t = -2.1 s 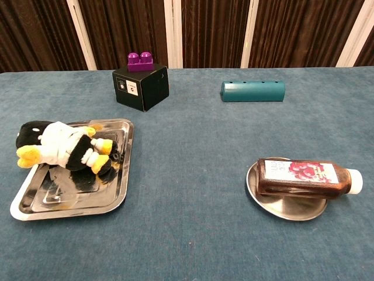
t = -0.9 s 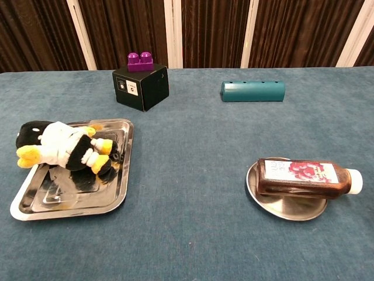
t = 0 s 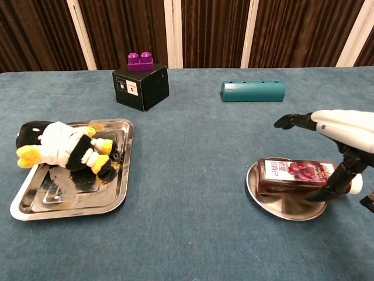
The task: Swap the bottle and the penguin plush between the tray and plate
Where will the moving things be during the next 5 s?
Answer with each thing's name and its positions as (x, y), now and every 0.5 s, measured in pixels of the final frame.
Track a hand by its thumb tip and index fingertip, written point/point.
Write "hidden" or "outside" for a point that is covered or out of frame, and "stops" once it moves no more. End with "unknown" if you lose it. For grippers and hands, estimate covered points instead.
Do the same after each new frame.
grape juice bottle: (306, 179) (306, 179) (307, 179) (307, 176) (280, 140) (232, 106) (207, 126) (199, 139) stops
right robot hand: (306, 197)/(275, 125) (296, 198)/(274, 142) (295, 202)/(280, 160) (289, 193)/(282, 156) (264, 157)/(257, 118) (218, 122)/(211, 88) (195, 142)/(190, 110) (199, 155)/(183, 108) (272, 140)/(248, 79) outside outside

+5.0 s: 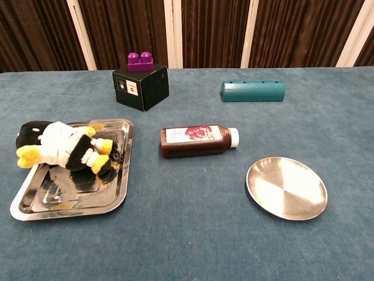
penguin plush: (63, 147) (63, 147) (61, 147) (70, 128) (141, 142) (182, 188) (176, 203) stops
left robot hand: outside (50, 162)/(81, 105) (63, 165)/(88, 128) (76, 142)/(95, 113) (142, 163)/(175, 123) (176, 208)/(210, 163) (166, 209)/(206, 140) (156, 141)/(183, 64) (177, 146)/(193, 86) (189, 160)/(201, 111) (191, 158)/(203, 122)

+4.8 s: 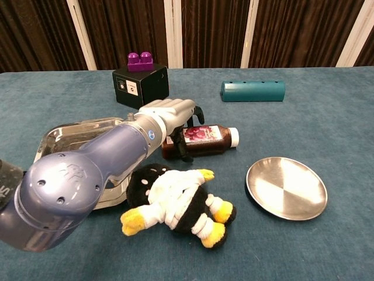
grape juice bottle: (198, 141) (199, 139) (115, 109) (62, 144) (76, 149) (81, 152) stops
penguin plush: (176, 203) (176, 203) (176, 203) (176, 203) (176, 203) (176, 203) (176, 203) (176, 203) (176, 203) (178, 210) (233, 161)
rectangular metal tray: (79, 169) (79, 169) (79, 169) (79, 169) (86, 168) stops
left robot hand: (192, 160)/(203, 122) (191, 154)/(202, 122) (105, 125)/(122, 89) (54, 159)/(76, 125) (63, 170)/(94, 124) outside outside outside outside outside outside
right robot hand: outside outside outside outside outside outside (325, 188)/(266, 81) (191, 243)/(141, 140) (178, 243)/(144, 163) (171, 233)/(150, 174) (219, 164)/(208, 118)

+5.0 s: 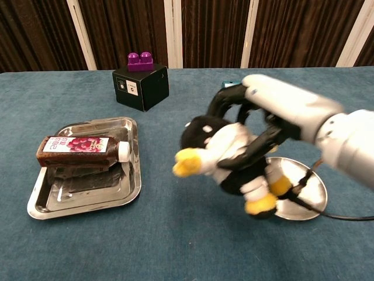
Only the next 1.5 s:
penguin plush: (233, 161) (289, 159) (295, 175) (297, 181)
right robot hand: (219, 164)/(208, 118) (277, 159)/(265, 118) (295, 181)/(273, 120) outside

